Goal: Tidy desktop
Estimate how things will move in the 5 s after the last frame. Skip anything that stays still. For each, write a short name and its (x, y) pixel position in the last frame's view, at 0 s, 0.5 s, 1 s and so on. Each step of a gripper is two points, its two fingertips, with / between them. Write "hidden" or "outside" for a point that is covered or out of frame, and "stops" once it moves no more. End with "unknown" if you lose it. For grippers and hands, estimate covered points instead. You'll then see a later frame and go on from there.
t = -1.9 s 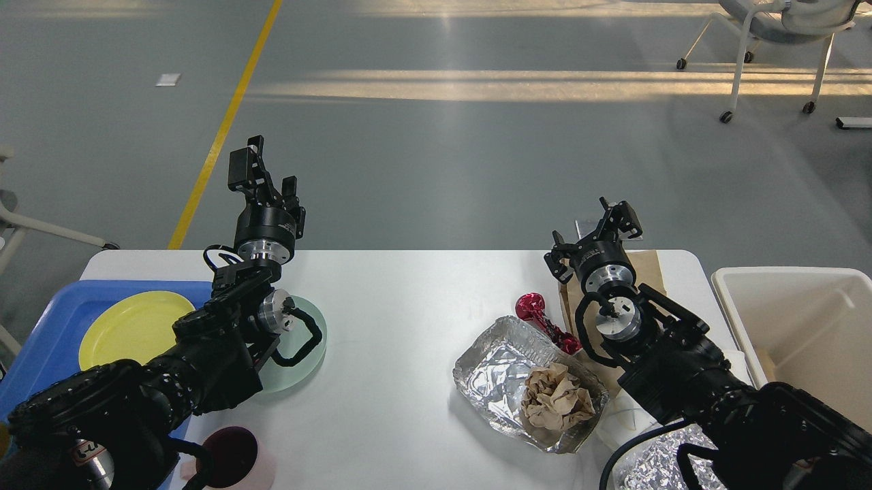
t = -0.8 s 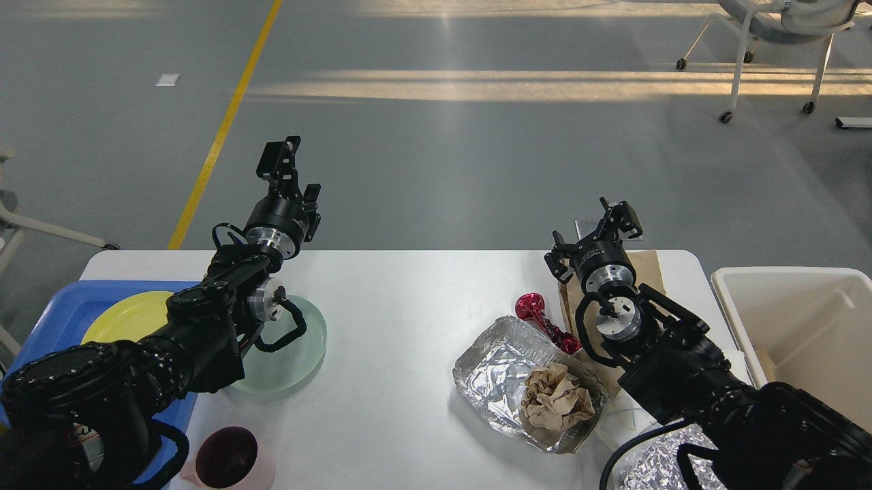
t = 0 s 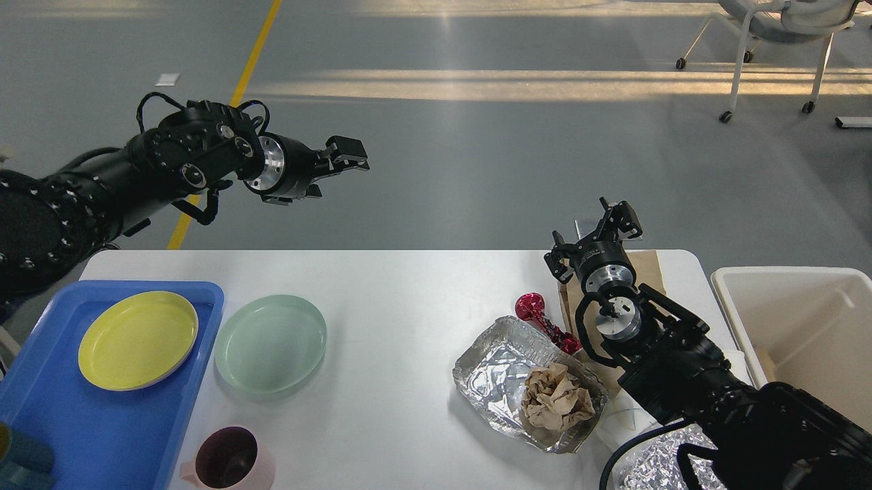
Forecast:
pink mug: (233, 461) (233, 461) (233, 461) (233, 461) (233, 461) (233, 461) (233, 461) (233, 461) (235, 462) (227, 462) (223, 434)
robot's left gripper: (360, 160)/(319, 187) (338, 144)/(277, 151) (291, 206)/(216, 203) (215, 241)/(129, 232) (256, 344)/(184, 342) (284, 412)/(220, 417) (300, 448)/(238, 456) (305, 453)/(244, 461) (287, 467)/(263, 469) (270, 468)/(270, 468) (258, 435)/(258, 435)

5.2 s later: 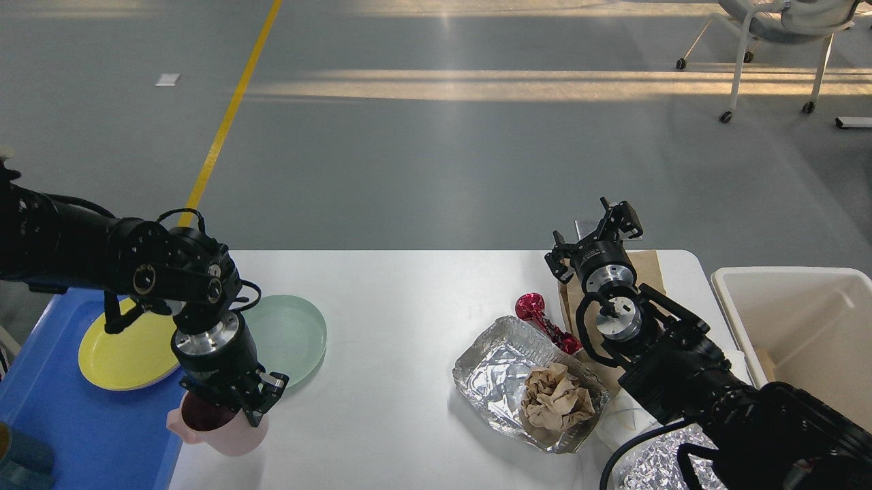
pink mug: (222, 422) (199, 249) (173, 140) (147, 169) (126, 292) (105, 413) (106, 433) (106, 450) (113, 453) stops
robot's left gripper: (259, 412)/(259, 412) (250, 245)/(250, 245) (221, 88)/(221, 88) (199, 179)/(199, 179) (126, 378)/(126, 378) (141, 406)/(141, 406) (137, 443)/(134, 442) (161, 434)/(121, 427) (150, 394)/(96, 387) (205, 203)/(145, 200) (249, 41)/(181, 41)

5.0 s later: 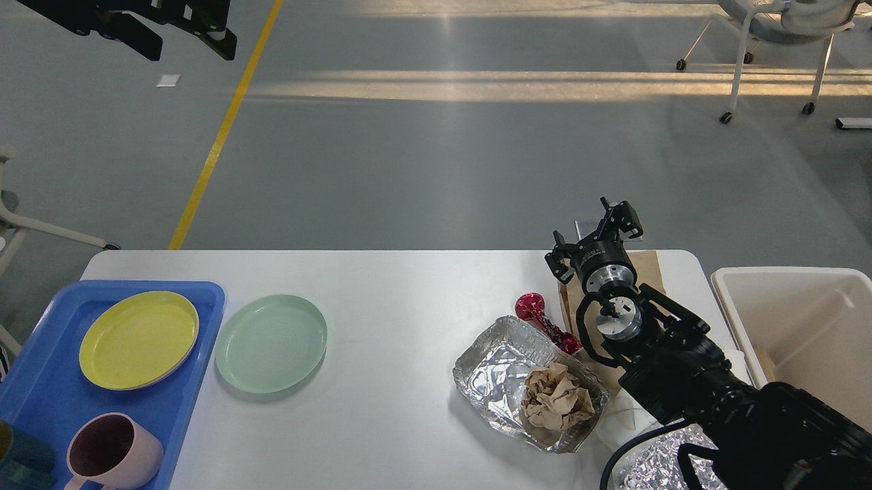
pale green plate: (271, 344) (271, 344) (271, 344) (271, 344) (271, 344) (271, 344) (271, 344) (260, 362) (255, 376) (282, 328) (278, 259)
robot's left gripper: (250, 42)/(181, 41) (303, 230)/(254, 225) (350, 292)/(310, 288) (347, 346)/(308, 342) (326, 356)/(287, 352) (327, 365)/(301, 362) (313, 370)/(305, 369) (307, 376)/(307, 376) (310, 369)/(310, 369) (330, 326)/(330, 326) (335, 259)/(335, 259)

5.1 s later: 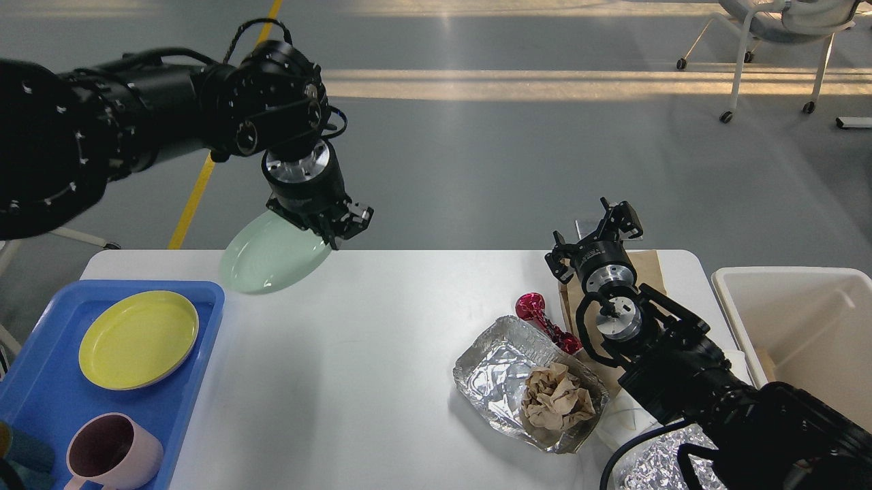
pale green plate: (278, 249) (283, 76) (218, 143) (136, 278) (108, 329) (119, 330) (130, 338) stops
robot's left gripper: (341, 237)/(341, 237) (357, 57)/(357, 57) (295, 114)/(295, 114) (179, 292)/(179, 292) (163, 304)/(163, 304) (165, 311)/(165, 311) (190, 322)/(176, 321) (208, 318)/(168, 316) (239, 272)/(194, 275) (267, 130)/(216, 133) outside

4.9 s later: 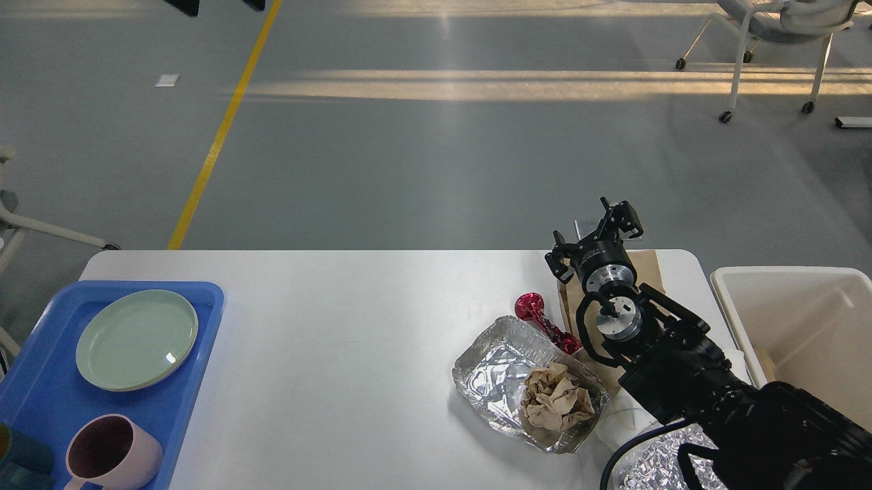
robot's left gripper: outside/(211, 2) (278, 22)/(222, 29) (322, 59)/(285, 82) (325, 40)/(307, 77) (281, 0)/(290, 47) outside/(279, 44) (274, 13)/(286, 69) (269, 23)/(282, 79) (276, 34)/(289, 90) (288, 86)/(308, 135) (281, 130)/(310, 172)

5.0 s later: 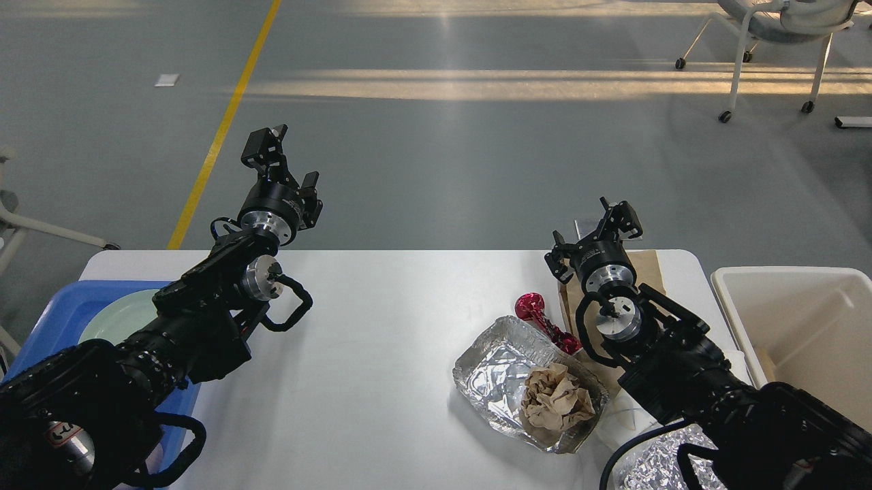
robot's left gripper: (281, 134)/(311, 175) (260, 149)/(300, 183) stops

